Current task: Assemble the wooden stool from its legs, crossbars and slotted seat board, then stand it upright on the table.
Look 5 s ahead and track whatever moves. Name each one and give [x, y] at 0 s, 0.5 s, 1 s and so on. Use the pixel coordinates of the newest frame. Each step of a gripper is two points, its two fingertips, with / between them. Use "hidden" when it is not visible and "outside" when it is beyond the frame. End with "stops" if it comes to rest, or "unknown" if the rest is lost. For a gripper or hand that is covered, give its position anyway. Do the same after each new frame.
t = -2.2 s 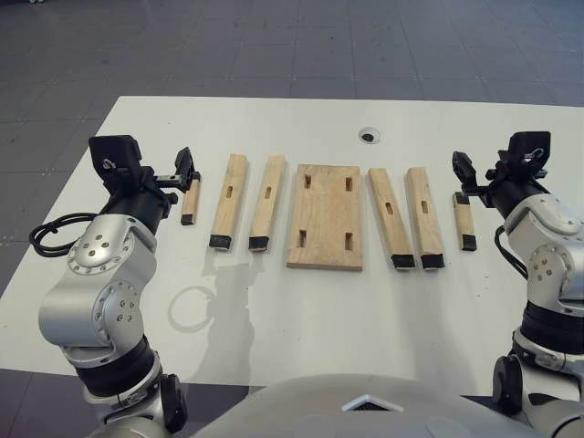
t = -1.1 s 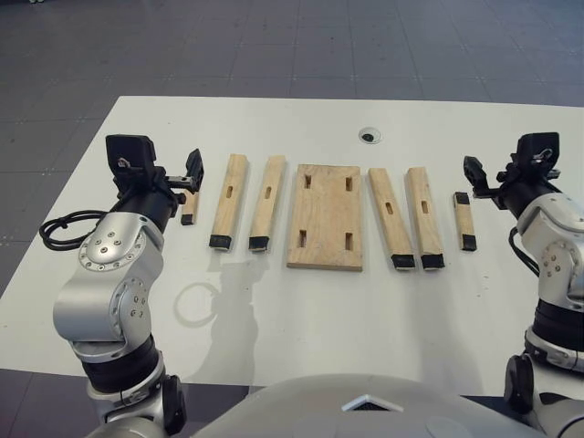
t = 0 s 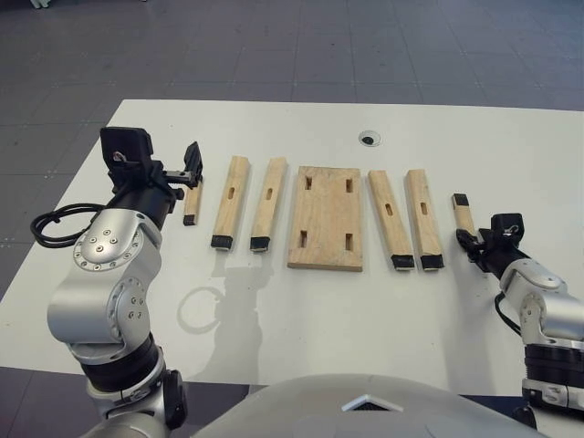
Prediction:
short wooden crossbar with black ends: [464, 221] [452, 126] [399, 55] [317, 41] [300, 69] [307, 70] [310, 71] [296, 89] [255, 127] [214, 166] [214, 163]
left gripper: [121, 140]/[196, 141] [208, 107]/[249, 106] [277, 77]/[298, 66] [305, 55]/[327, 32] [301, 44]/[323, 25] [289, 34]/[308, 30] [285, 25]/[302, 25] [272, 39]/[288, 40] [234, 85]/[249, 89] [197, 131]/[210, 138] [195, 126]/[209, 132]
right gripper: [457, 229]/[488, 230] [446, 142]/[472, 140] [396, 80]/[420, 72] [321, 73]/[344, 58] [308, 102]/[329, 87] [313, 100]/[334, 84] [311, 115]/[336, 92] [315, 137]/[350, 105] [335, 121]/[376, 94] [355, 106]/[402, 83] [355, 108]/[403, 85]

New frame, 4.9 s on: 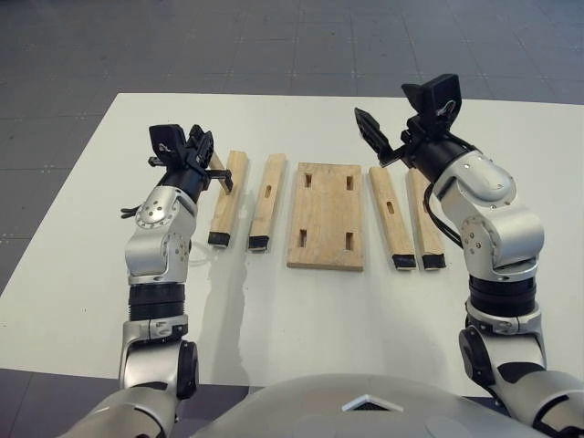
short wooden crossbar with black ends: [214, 162] [214, 165] [216, 164] [218, 165] [216, 168] [213, 173] [219, 180] [229, 184] [229, 180] [221, 178] [217, 177]
slotted wooden leg with black tip: [228, 199] [228, 199] [229, 199] [230, 198] [228, 199] [225, 201] [230, 203] [241, 206] [241, 206] [235, 206] [232, 205]
left gripper: [196, 125]/[210, 131] [193, 129]/[206, 134] [195, 128]/[209, 133] [198, 128]/[212, 133] [198, 133]/[211, 138] [197, 139]/[210, 143] [202, 148]/[215, 151] [209, 158]/[224, 160] [212, 154]/[226, 158] [204, 152]/[221, 154] outside

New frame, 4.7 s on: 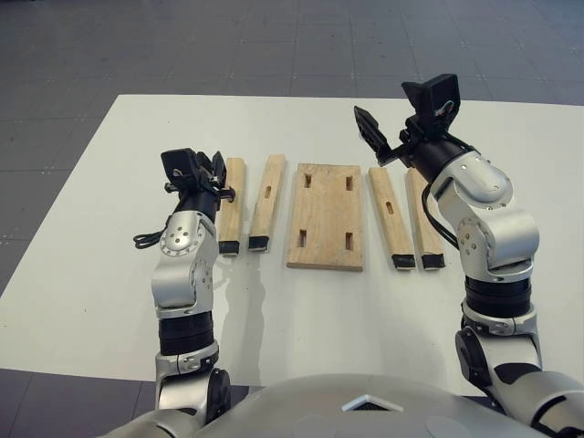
slotted wooden leg with black tip: [232, 205] [232, 205] [232, 205] [232, 205] [236, 204] [237, 205] [237, 206] [232, 206] [231, 48] [292, 16] [344, 31]
left gripper: [200, 151]/[219, 151] outside outside [142, 117]/[196, 112] [128, 84]/[191, 83] [162, 152]/[217, 152] [196, 219]/[243, 221] [215, 230]/[241, 232] [217, 82]/[242, 78] [260, 69]/[288, 68] [296, 93]/[325, 98]
right gripper: [355, 106]/[402, 84] [354, 106]/[401, 84] [353, 106]/[401, 84] [351, 104]/[399, 84] [352, 118]/[400, 98] [351, 120]/[398, 100] [350, 122]/[396, 102] [358, 103]/[406, 84] [366, 33]/[385, 16] [353, 10]/[366, 0] [341, 5]/[358, 0]

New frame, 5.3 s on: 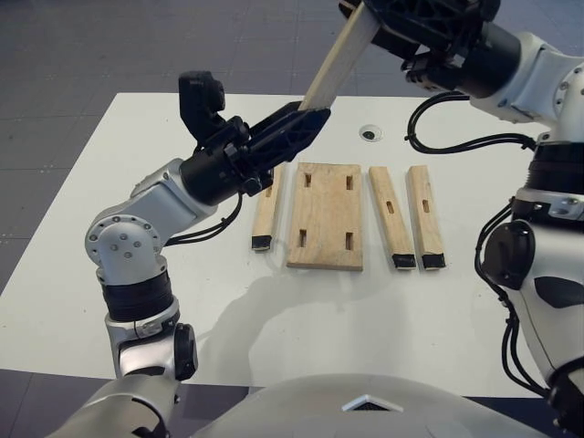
short wooden crossbar with black ends: hidden hidden hidden [347, 9] [325, 68] [320, 128] [317, 142] [316, 152] [318, 155] [319, 154] [323, 150]
slotted wooden leg with black tip: [351, 44] [364, 43] [377, 43] [388, 47] [380, 79] [365, 121] [361, 134] [362, 147] [365, 152] [365, 151] [367, 146]
wooden seat board with four slots: [326, 216] [326, 216] [326, 216] [320, 220] [298, 234] [302, 230] stops
left gripper: [302, 102]/[330, 110] [298, 135]/[320, 155] [295, 169]/[309, 200] [288, 201]/[293, 239] [275, 222]/[261, 253] [279, 218]/[266, 249] stops
right gripper: [340, 5]/[361, 0] [353, 6]/[370, 3] [365, 7]/[378, 7] [376, 16]/[381, 20] [370, 74]/[360, 87] [356, 129]/[343, 143] [351, 144]/[337, 158] [350, 158]/[336, 173] [353, 162]/[338, 179] [353, 161]/[339, 177] [355, 170]/[342, 187]

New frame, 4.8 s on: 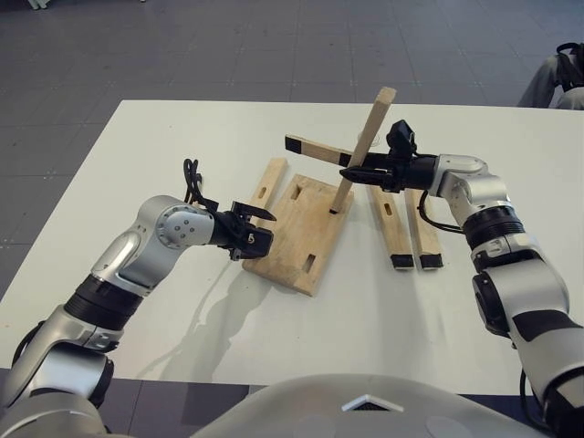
short wooden crossbar with black ends: [320, 151] [328, 149] [333, 151] [334, 151] [335, 153] [339, 156] [345, 155] stops
slotted wooden leg with black tip: [364, 148] [372, 144] [378, 146] [380, 147] [381, 149] [387, 152] [393, 145] [395, 141] stops
wooden seat board with four slots: [300, 235] [308, 234] [314, 236] [315, 236] [315, 236] [320, 240] [335, 239] [344, 237] stops
slotted wooden leg with black tip: [424, 217] [422, 220] [422, 220] [422, 220] [422, 220] [422, 220] [422, 220] [422, 220] [422, 220] [422, 220] [448, 161]
left gripper: [276, 220]/[265, 252] [285, 219]/[273, 253] [289, 222]/[278, 256] [290, 223]/[279, 256] [289, 223]/[279, 256] [293, 225]/[285, 259] [292, 231]/[308, 262] [287, 224]/[322, 251] [285, 211]/[325, 237] [287, 200]/[327, 227] [282, 143]/[321, 163]
right gripper: [353, 157]/[339, 172] [357, 190]/[345, 209] [418, 77]/[398, 96] [388, 33]/[374, 43] [367, 22]/[357, 26] outside [435, 162]/[497, 164] [425, 200]/[484, 201] [417, 216]/[474, 218] [412, 224]/[459, 224] outside

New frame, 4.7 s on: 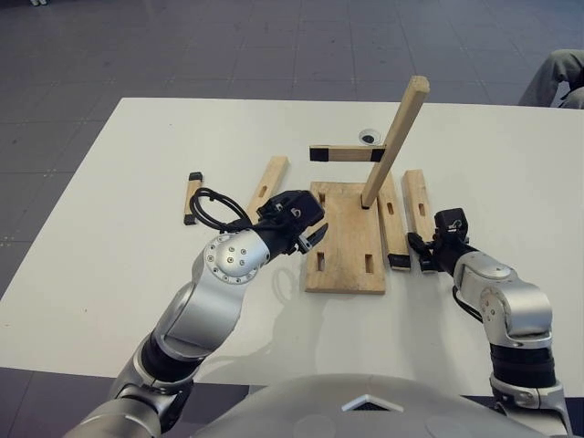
short wooden crossbar with black ends: [348, 152] [348, 152] [348, 152] [348, 152] [348, 152] [348, 152] [348, 152] [348, 152] [348, 152] [348, 152] [346, 169]
wooden seat board with four slots: [345, 237] [345, 237] [345, 237] [345, 237] [345, 237] [345, 237] [345, 237] [345, 237] [345, 237] [345, 237] [363, 248]
slotted wooden leg with black tip: [422, 220] [465, 122] [509, 24] [389, 34] [317, 56] [302, 66] [285, 70] [259, 68] [232, 66] [224, 71] [233, 102]
left gripper: [287, 196]/[328, 224] [279, 107]/[315, 122] [271, 18]/[302, 20] [323, 7]/[356, 2] [358, 33]/[378, 36] [357, 65]/[367, 79] [335, 76]/[344, 93] [303, 74]/[316, 90] [272, 71]/[287, 87] [262, 80]/[279, 95] [275, 122]/[290, 139]
right gripper: [409, 233]/[449, 232] outside outside [402, 39]/[397, 59] [350, 84]/[332, 118] [339, 103]/[325, 140] [344, 135]/[341, 161] [357, 185]/[367, 187] [370, 235]/[394, 213] [368, 258]/[396, 227] [397, 263]/[417, 225]

